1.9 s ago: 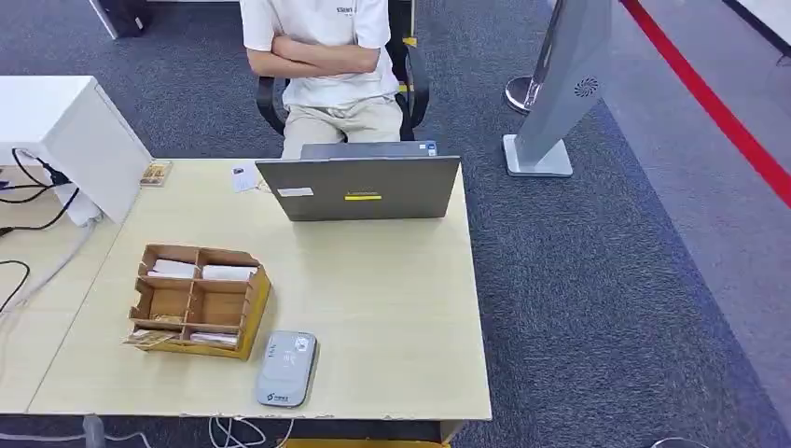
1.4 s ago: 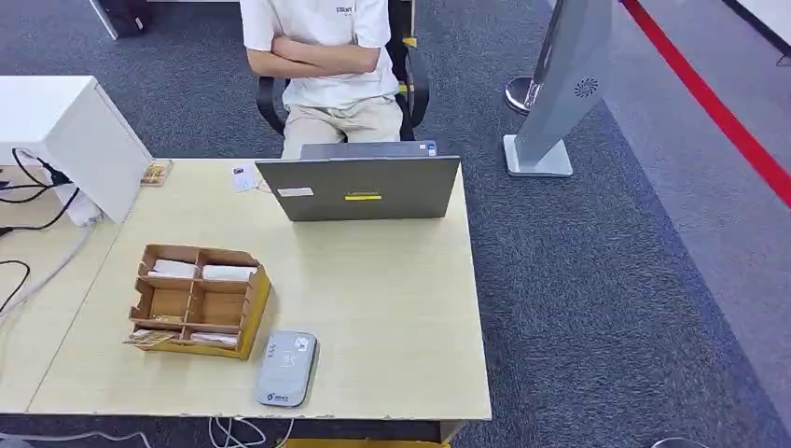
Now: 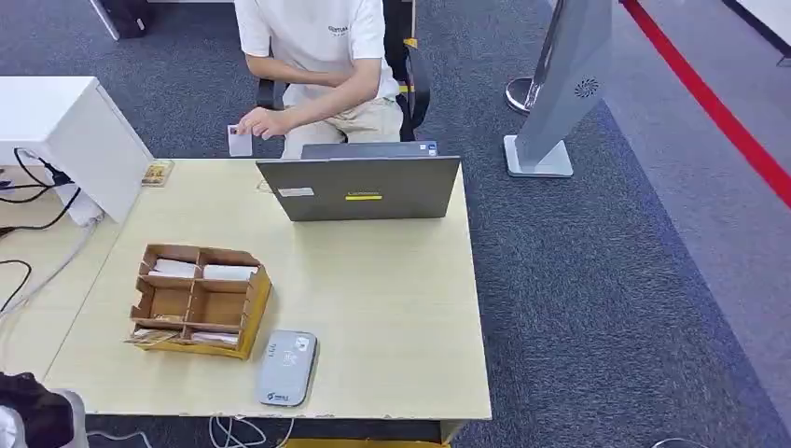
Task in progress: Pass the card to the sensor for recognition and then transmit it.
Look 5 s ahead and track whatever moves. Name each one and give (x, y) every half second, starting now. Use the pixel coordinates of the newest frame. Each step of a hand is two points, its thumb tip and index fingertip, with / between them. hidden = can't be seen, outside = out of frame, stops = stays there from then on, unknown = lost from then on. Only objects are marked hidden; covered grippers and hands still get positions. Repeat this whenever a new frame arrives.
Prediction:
white ID card: (240, 141) (172, 134) (119, 147) hidden hidden hidden hidden (192, 163) (236, 222) (256, 274) (269, 324)
left robot hand: outside outside outside outside (40, 150)/(21, 106) (81, 152)/(67, 116) (133, 156)/(125, 128) (184, 171)/(182, 150) (234, 232)/(237, 214) (252, 284)/(256, 267) (263, 335)/(266, 317)
human hand on the right: (243, 126)/(237, 131) (188, 118)/(178, 125) (134, 134)/(125, 145) (94, 124)/(88, 140) (80, 127)/(73, 143) (139, 101)/(132, 113) (215, 65)/(207, 76) (276, 37)/(267, 46) stops
human hand on the left: outside (355, 85)/(360, 97) (345, 94)/(351, 106) (340, 95)/(346, 108) (339, 97)/(346, 110) (339, 85)/(348, 97) (340, 69)/(350, 80) (342, 56)/(353, 66) stops

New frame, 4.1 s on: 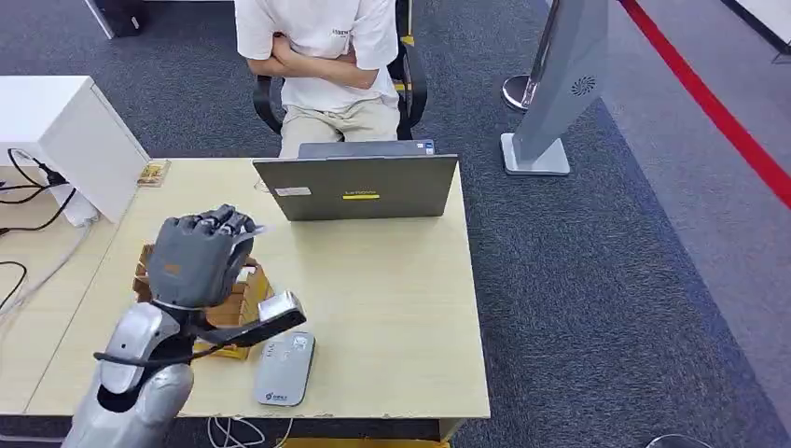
white ID card: (245, 234) (258, 284) (272, 334) (279, 352) (279, 358) (279, 364) (272, 343) (215, 243) (188, 190) (160, 138) (178, 148)
left robot hand: (243, 244)/(248, 226) (254, 295)/(258, 277) (265, 345)/(268, 327) (270, 361)/(274, 343) (269, 366)/(272, 349) (269, 370)/(272, 354) (263, 349)/(265, 334) (210, 251)/(211, 235) (181, 198)/(182, 181) (152, 145)/(153, 127) (162, 173)/(160, 136)
human hand on the right: (281, 40)/(271, 47) (280, 39)/(270, 46) (279, 38)/(270, 46) (279, 38)/(269, 46) (279, 38)/(269, 46) (280, 39)/(270, 46) (272, 48)/(263, 55) (231, 89)/(225, 94) (196, 101)/(191, 110) (160, 114)/(158, 127) (186, 130)/(181, 143)
human hand on the left: (350, 51)/(360, 64) (348, 53)/(359, 65) (346, 56)/(358, 67) (346, 57)/(357, 67) (346, 57)/(357, 67) (347, 57)/(357, 67) (349, 58)/(358, 68) outside outside (342, 92)/(347, 104) (342, 94)/(347, 106)

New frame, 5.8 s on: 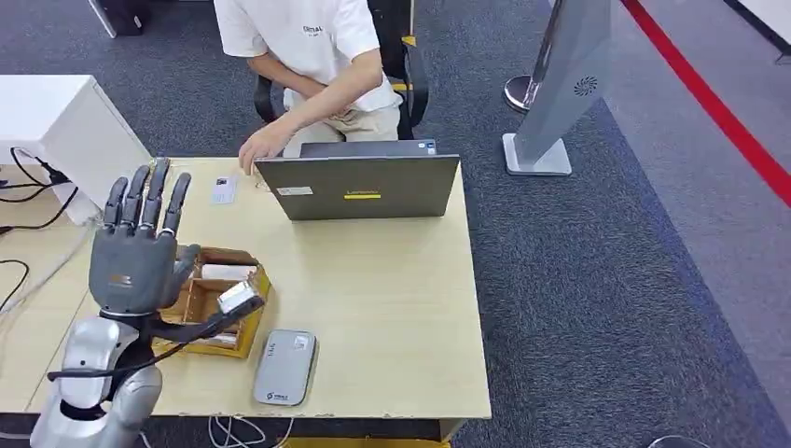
left robot hand: (194, 249)/(185, 174) (199, 311)/(198, 234) (190, 337)/(187, 260) (187, 368)/(177, 290) (173, 369)/(152, 294) (160, 370)/(127, 297) (145, 376)/(108, 305) (132, 377)/(93, 309) (133, 365)/(96, 297) (140, 361)/(108, 295) (148, 363)/(123, 303)
human hand on the right: (251, 158)/(242, 168) (274, 160)/(263, 162) (266, 153)/(257, 162) (272, 156)/(261, 162) stops

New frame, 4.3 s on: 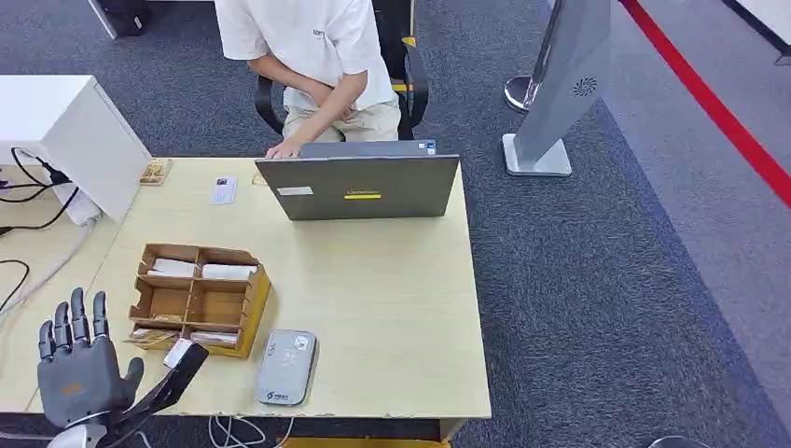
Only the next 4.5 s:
yellow patterned card: (151, 338) (151, 338) (151, 338) (156, 343) (158, 342) (163, 309) (163, 260) (140, 165) (107, 137) (201, 156)
left robot hand: (137, 360)/(101, 292) (145, 362)/(117, 300) (153, 364)/(132, 308) (147, 351)/(145, 337) (148, 350)/(145, 335) (151, 325)/(150, 309) (149, 280)/(150, 263) (130, 173)/(131, 155) (104, 153)/(103, 137) (122, 187)/(129, 135)
human hand on the right: (277, 156)/(266, 160) (277, 156)/(266, 160) (277, 156)/(266, 160) (277, 156)/(266, 160) (274, 155)/(265, 157) (252, 163)/(242, 170) (225, 163)/(212, 181) (161, 130)/(146, 174) (111, 142)/(115, 153) (200, 157)/(194, 163)

